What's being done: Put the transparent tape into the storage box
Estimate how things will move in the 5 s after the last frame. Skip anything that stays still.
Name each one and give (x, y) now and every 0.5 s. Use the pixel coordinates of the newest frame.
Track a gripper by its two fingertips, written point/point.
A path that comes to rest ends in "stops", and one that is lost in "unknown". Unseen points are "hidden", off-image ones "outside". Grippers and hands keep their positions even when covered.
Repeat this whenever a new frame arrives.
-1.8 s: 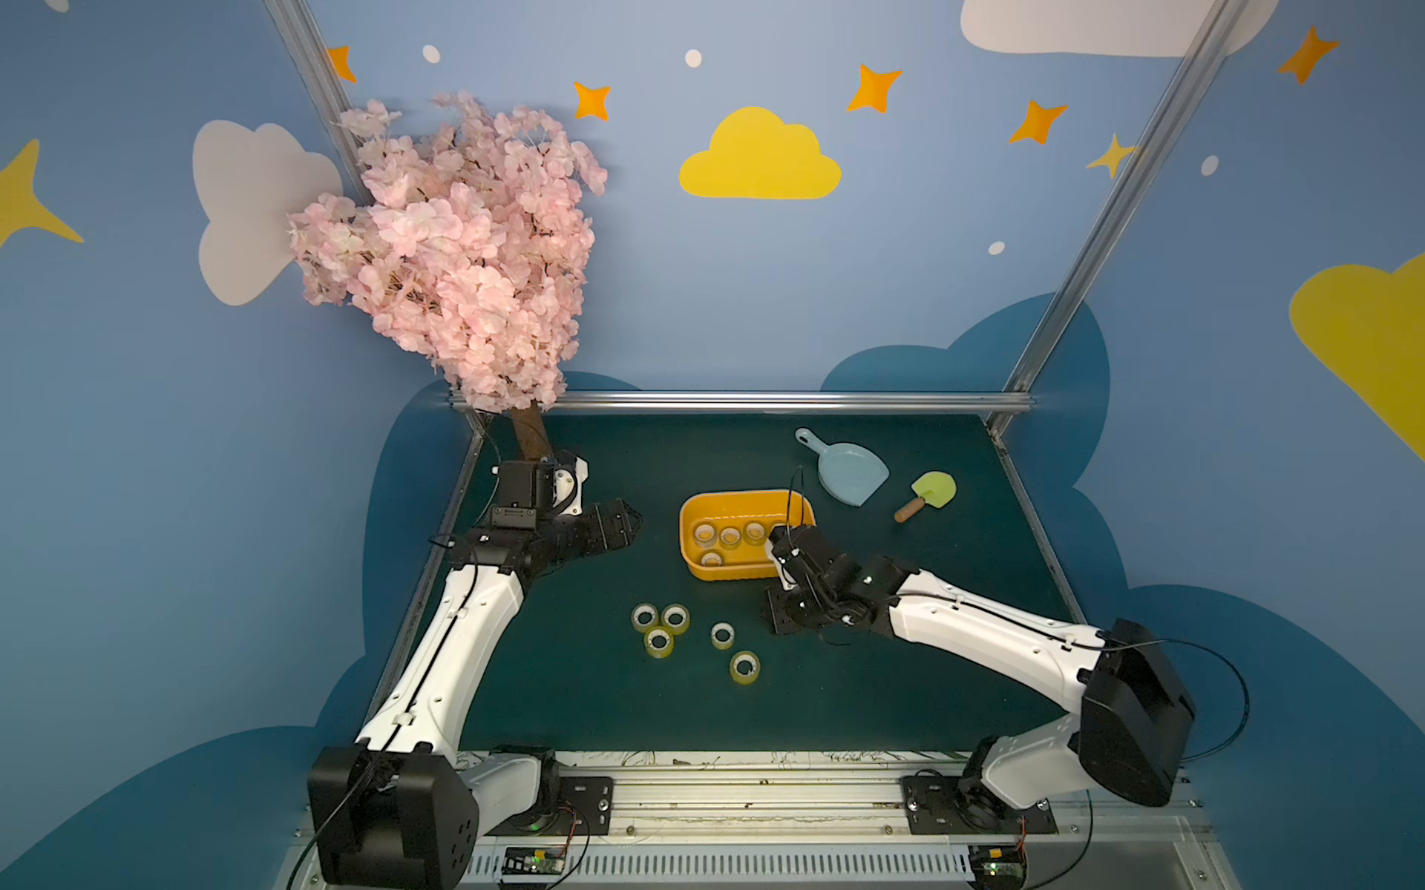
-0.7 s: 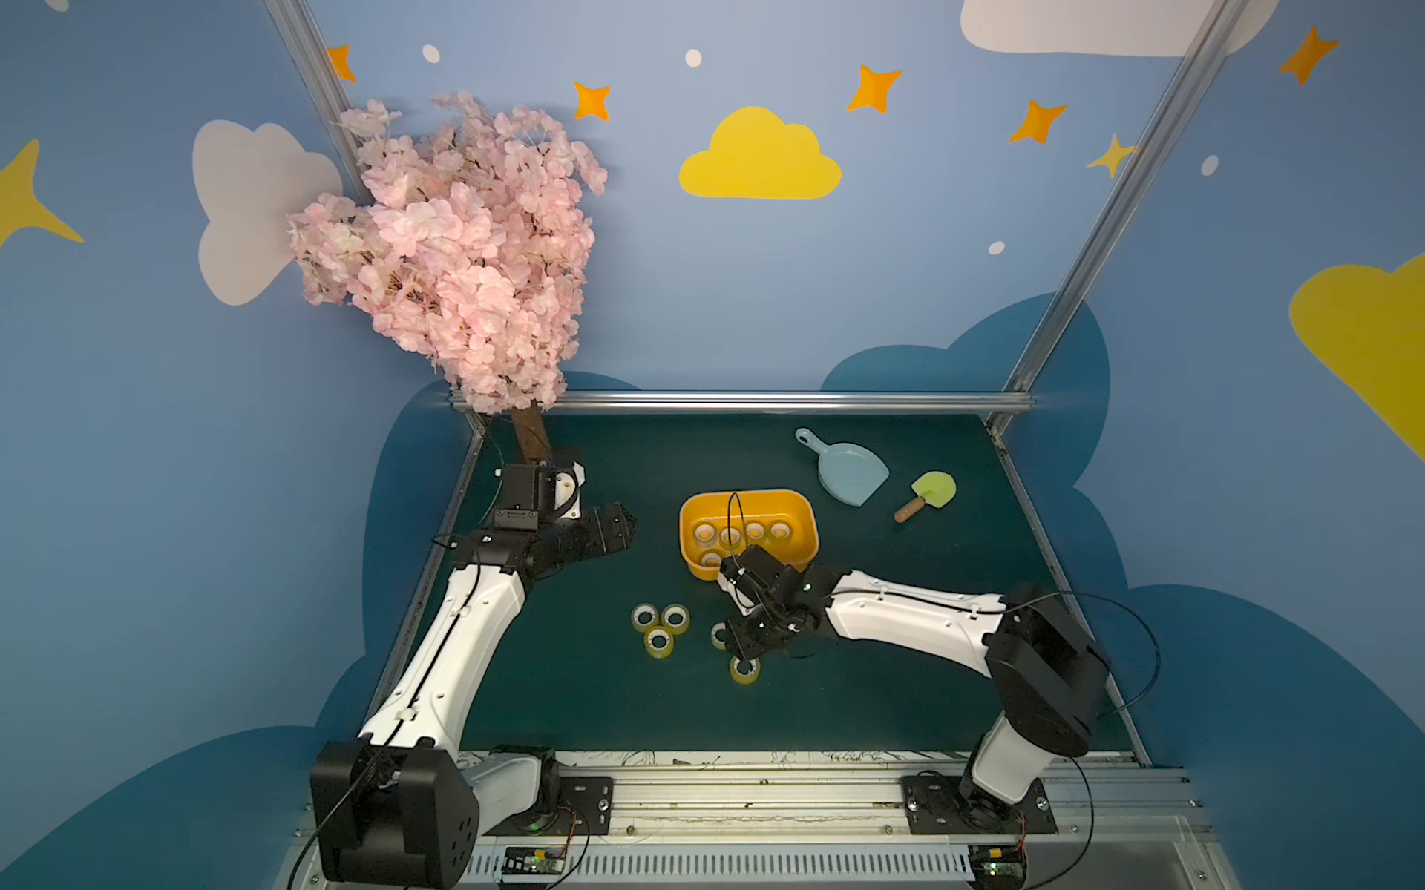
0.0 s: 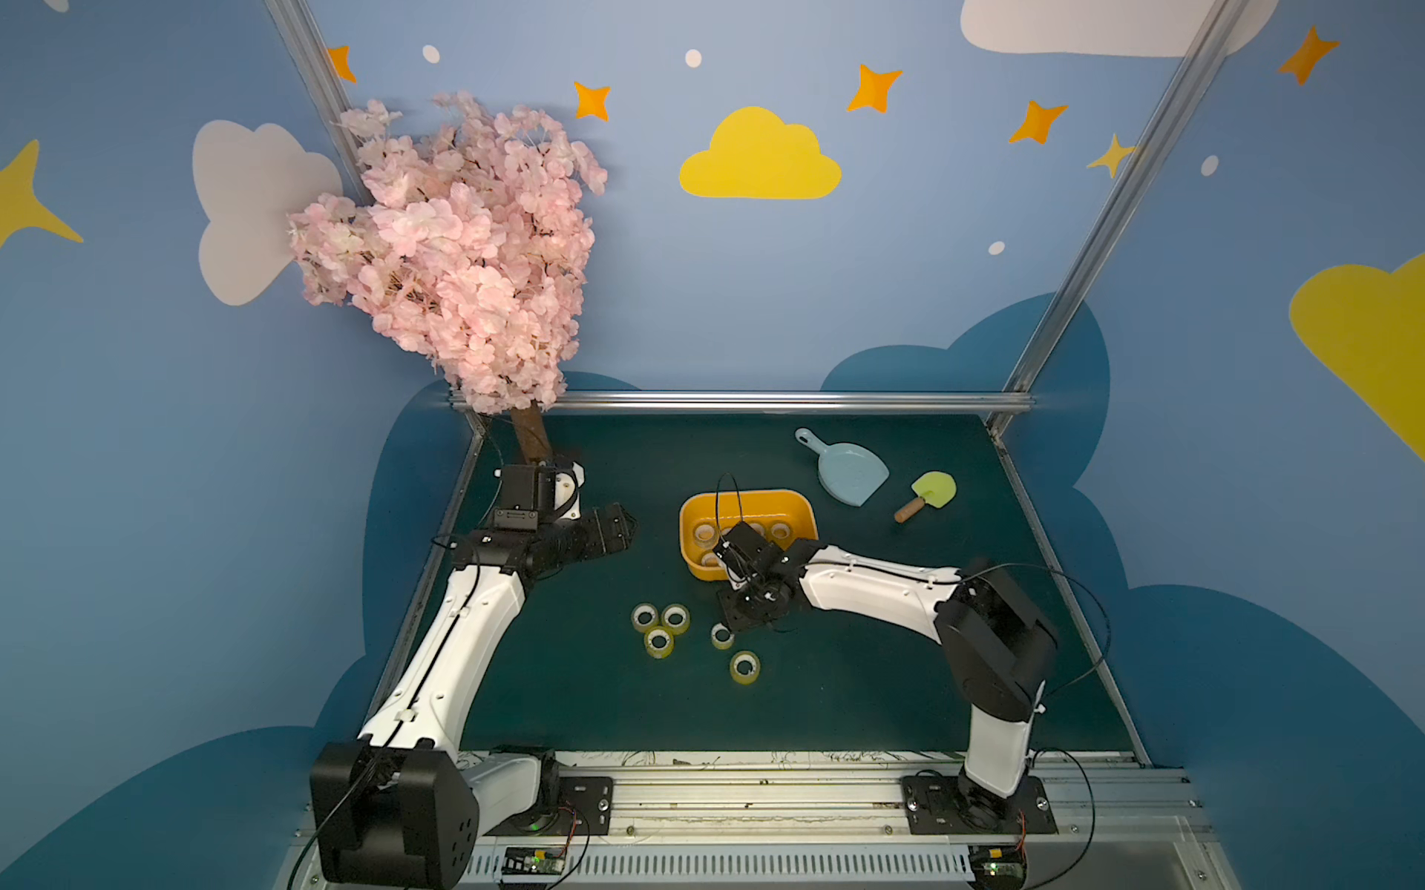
right gripper: (733, 630)/(721, 605) (725, 633)/(714, 614) (734, 636)/(723, 616) (742, 626)/(731, 602) (742, 627)/(730, 603) (740, 631)/(727, 609) (739, 644)/(728, 622) (737, 642)/(726, 622) (734, 639)/(723, 621) (731, 637)/(720, 621) (735, 570)/(726, 547)

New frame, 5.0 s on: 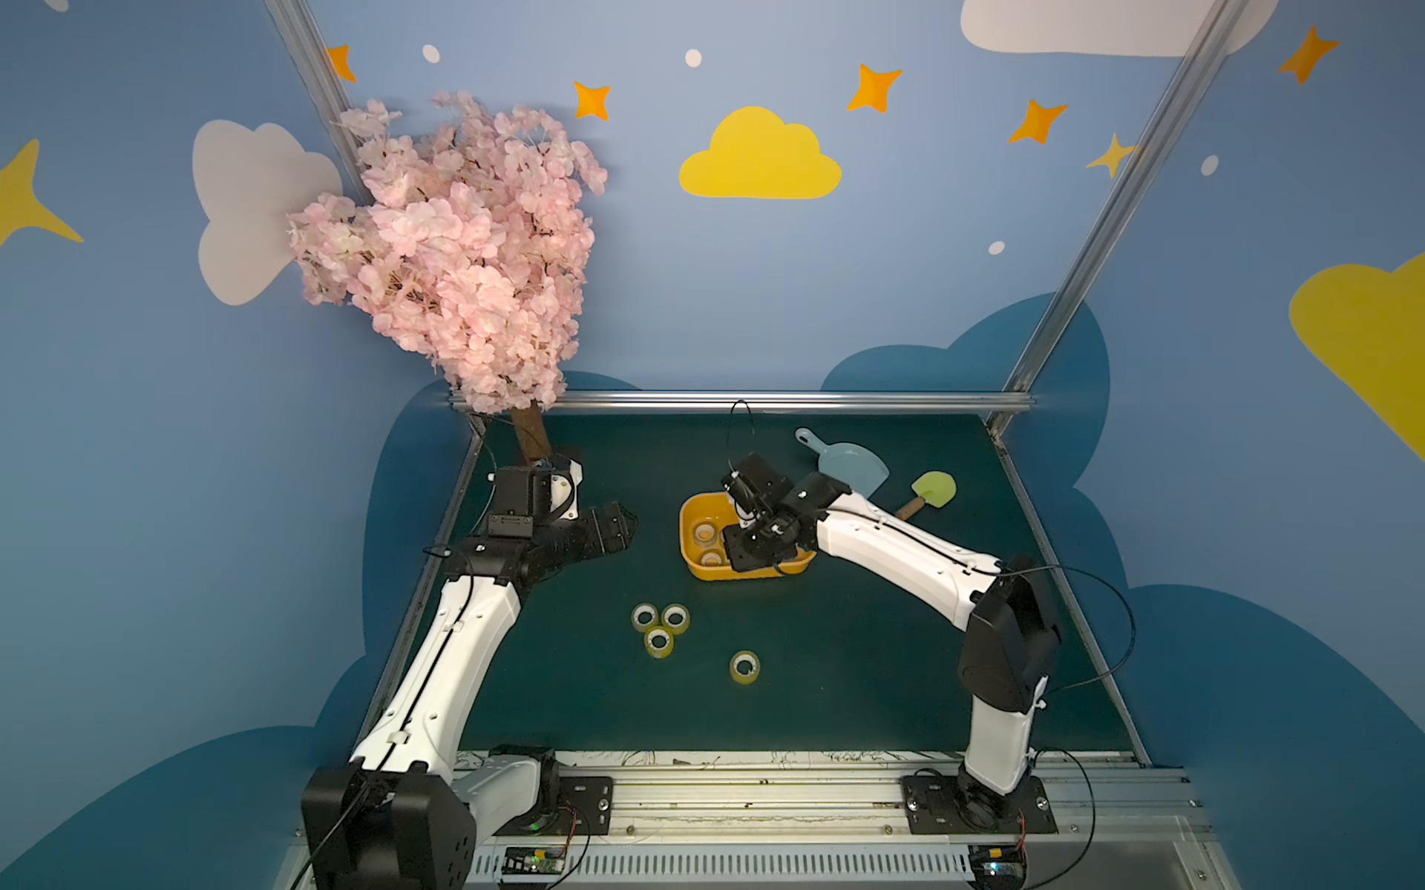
yellowish transparent tape roll: (744, 667) (744, 667) (744, 667) (744, 667) (744, 667) (744, 667) (744, 667) (744, 667) (745, 666) (753, 643) (758, 535)
right gripper: (735, 570)/(726, 547) (735, 561)/(726, 545) (739, 550)/(733, 528) (742, 549)/(737, 524) (758, 580)/(750, 553) (783, 623)/(774, 597) (785, 652)/(775, 624) (769, 667)/(757, 641) (754, 675)/(741, 653) (760, 653)/(750, 634) (766, 547)/(757, 523)

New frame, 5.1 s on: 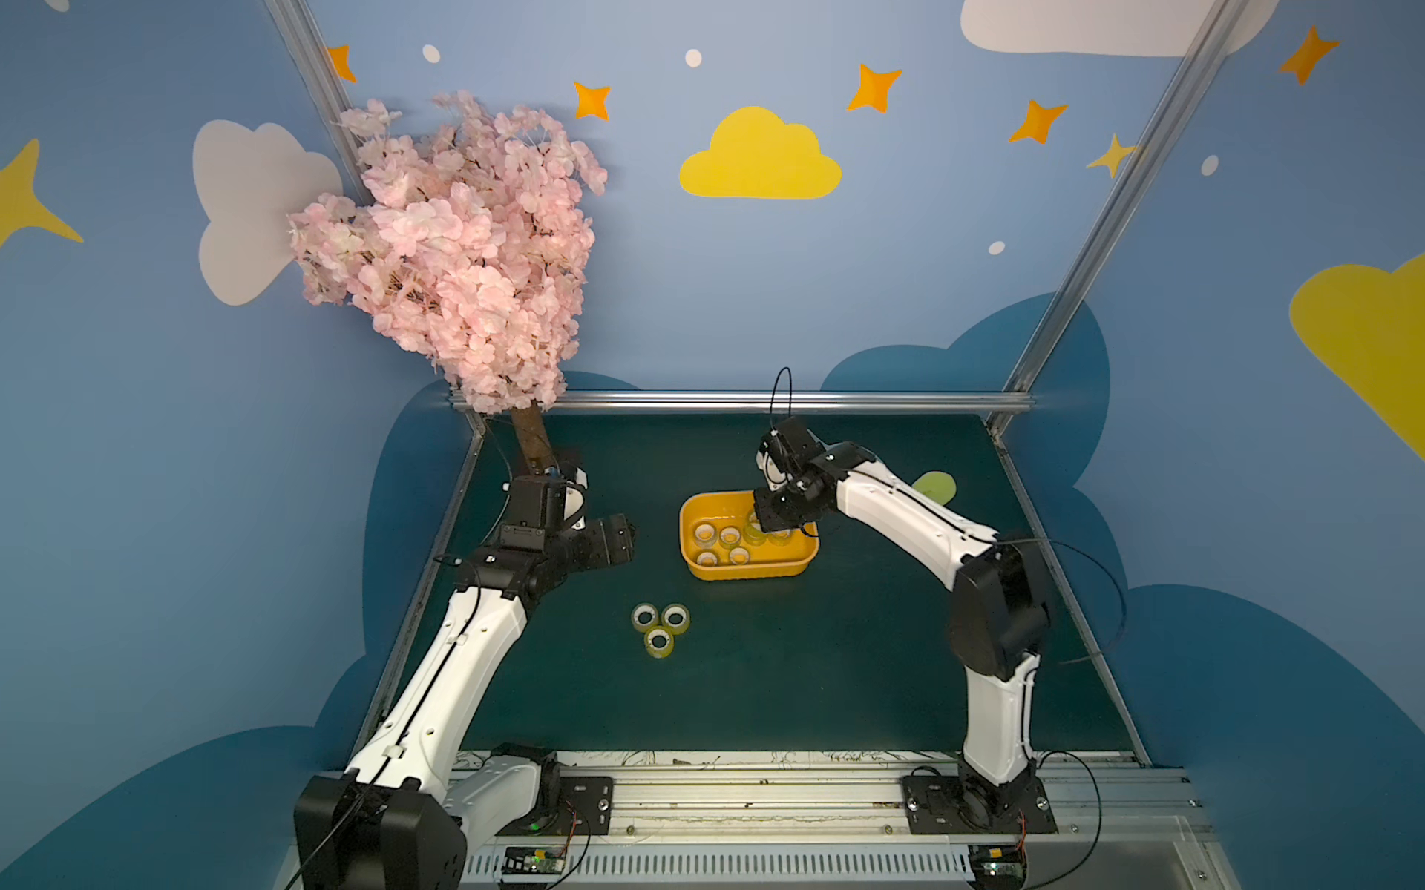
yellowish transparent tape roll: (757, 527) (766, 548) (766, 556) hidden hidden (766, 556) hidden hidden hidden (766, 556) hidden
yellowish transparent tape roll: (659, 643) (659, 643) (659, 643) (659, 643) (659, 643) (662, 643) (688, 643) (713, 644) (715, 646) (721, 645) (736, 571)
right gripper: (764, 534)/(755, 514) (771, 550)/(762, 532) (764, 558)/(753, 534) (722, 624)/(713, 596) (686, 637)/(675, 612) (676, 647)/(665, 624) (700, 647)/(689, 625) (723, 640)/(713, 620) (720, 646)/(710, 626) (727, 654)/(716, 636) (743, 586)/(734, 560)

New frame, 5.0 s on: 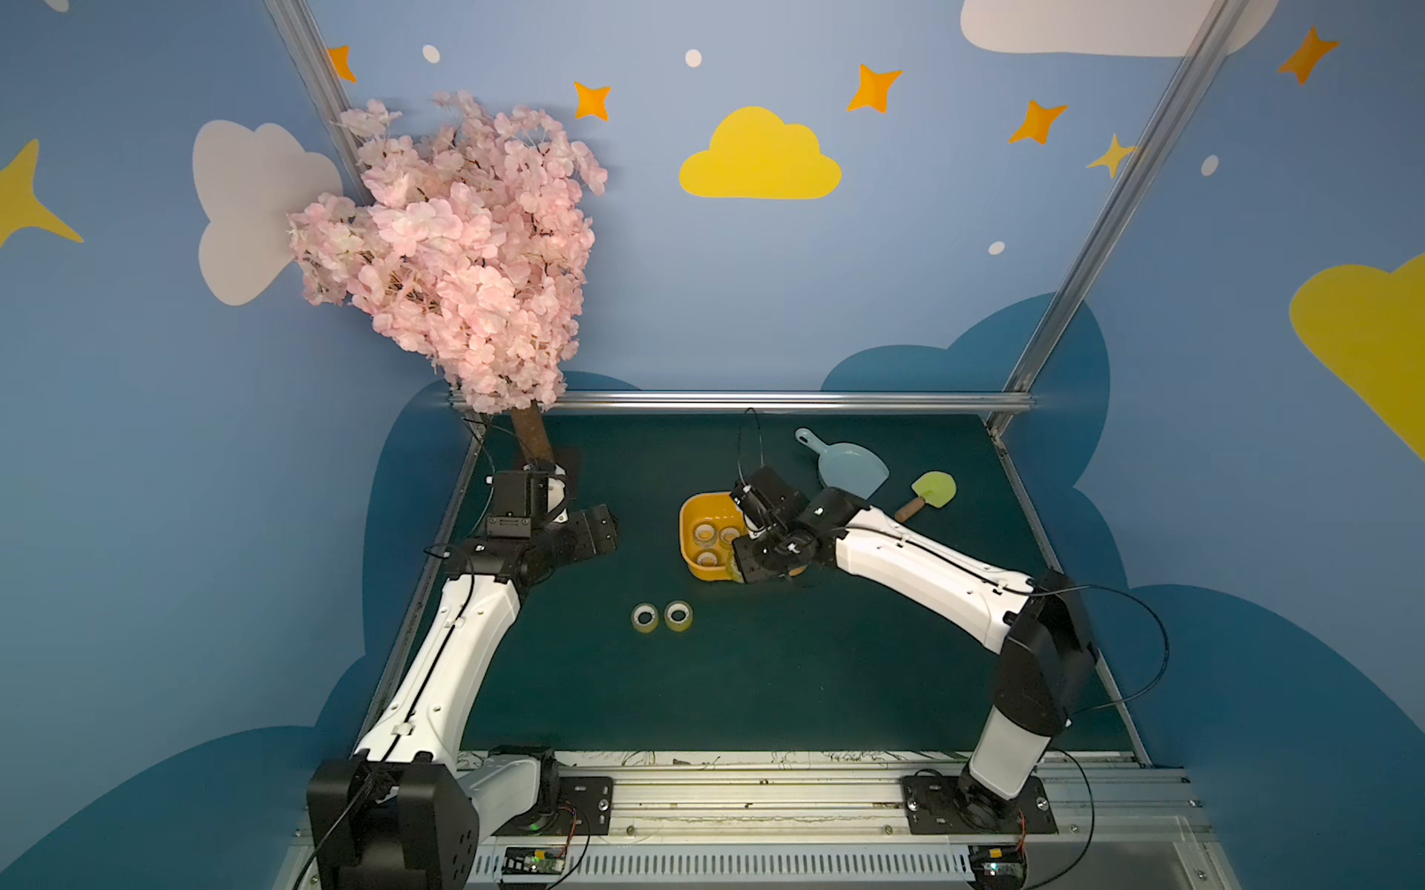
yellowish transparent tape roll: (737, 565) (755, 530) stops
yellowish transparent tape roll: (677, 616) (677, 616) (677, 616) (677, 616) (677, 616) (677, 616) (680, 618) (712, 615) (733, 612) (781, 527) (780, 529)
left gripper: (612, 514)/(619, 541) (615, 514)/(619, 541) (616, 514)/(620, 539) (615, 514)/(620, 538) (616, 539)/(623, 564) stops
right gripper: (744, 581)/(735, 554) (753, 541)/(746, 521) (758, 537)/(751, 516) (758, 539)/(752, 516) (706, 608)/(696, 585) (686, 621)/(675, 601) (687, 623)/(676, 606) (717, 623)/(706, 605) (755, 586)/(746, 564) (778, 537)/(772, 517) (777, 525)/(772, 502)

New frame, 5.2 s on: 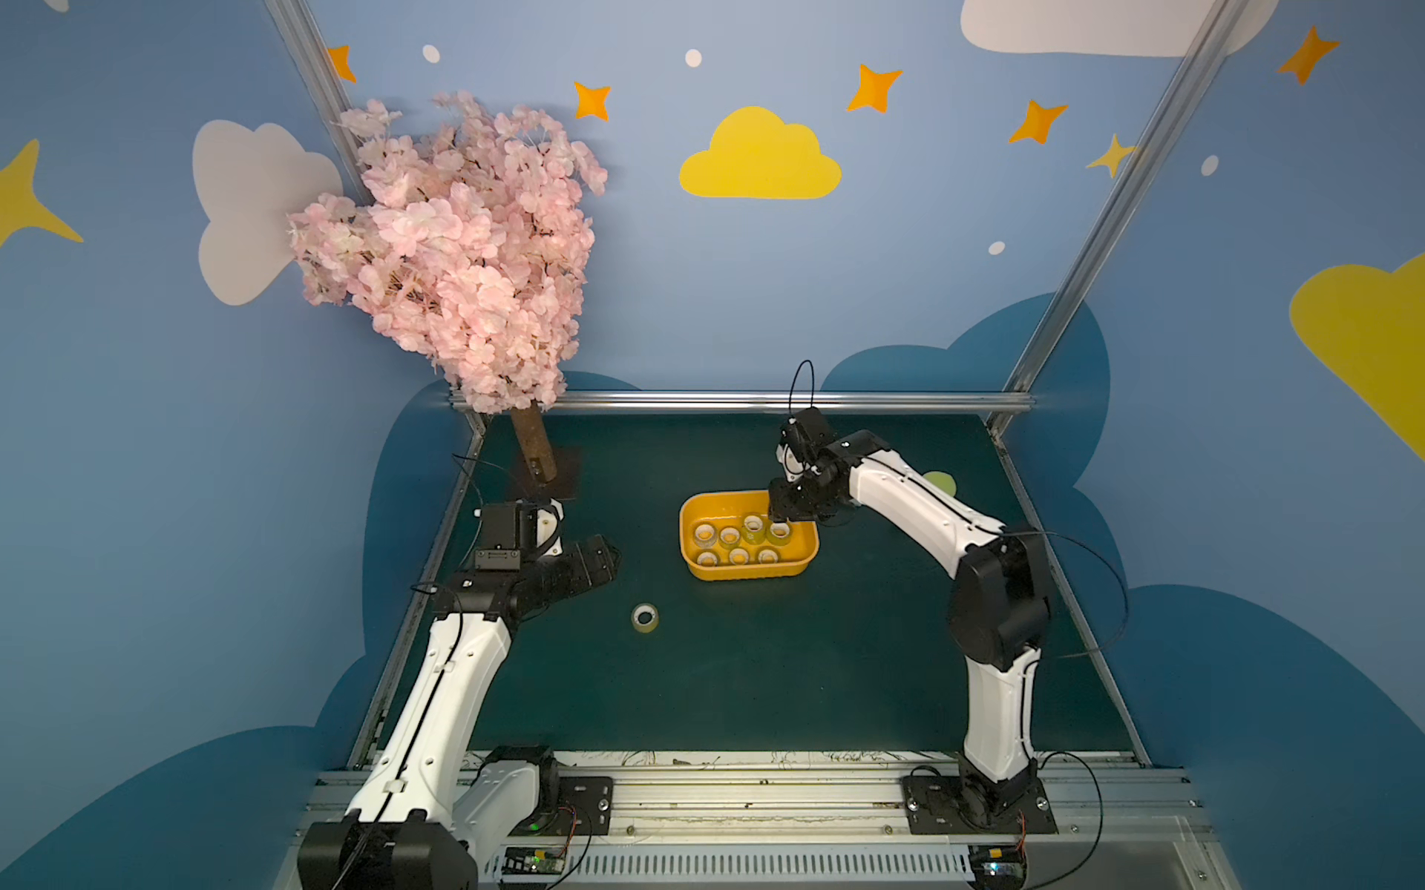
yellowish transparent tape roll: (644, 619) (644, 619) (644, 619) (647, 619) (661, 623) (663, 625) (672, 627) hidden hidden hidden (719, 536)
right gripper: (775, 521)/(770, 494) (713, 596)/(704, 570) (668, 621)/(659, 595) (657, 623)/(648, 601) (668, 632)/(657, 612) (670, 632)/(659, 614) (675, 636)/(663, 616) (704, 616)/(695, 595) (726, 546)/(719, 525) (721, 544)/(712, 523) (737, 554)/(729, 529)

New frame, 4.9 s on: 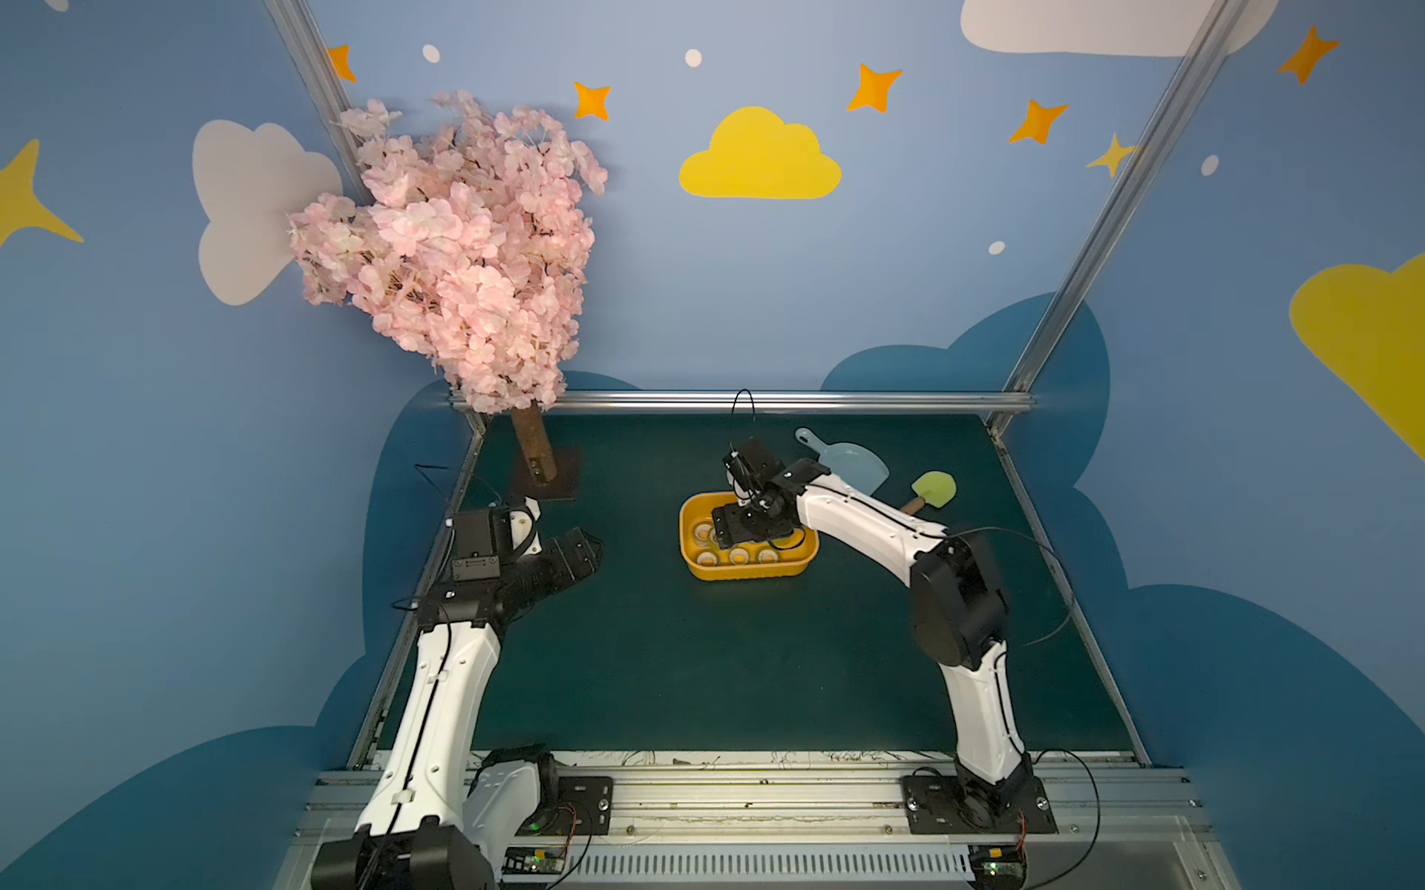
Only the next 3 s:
left gripper: (592, 538)/(601, 561) (599, 558)/(606, 590) (595, 564)/(600, 591) (595, 560)/(597, 585) (604, 556)/(606, 581) stops
right gripper: (721, 547)/(712, 525) (802, 583)/(797, 543) (864, 605)/(861, 576) (896, 591)/(896, 567) (904, 580)/(904, 558) stops

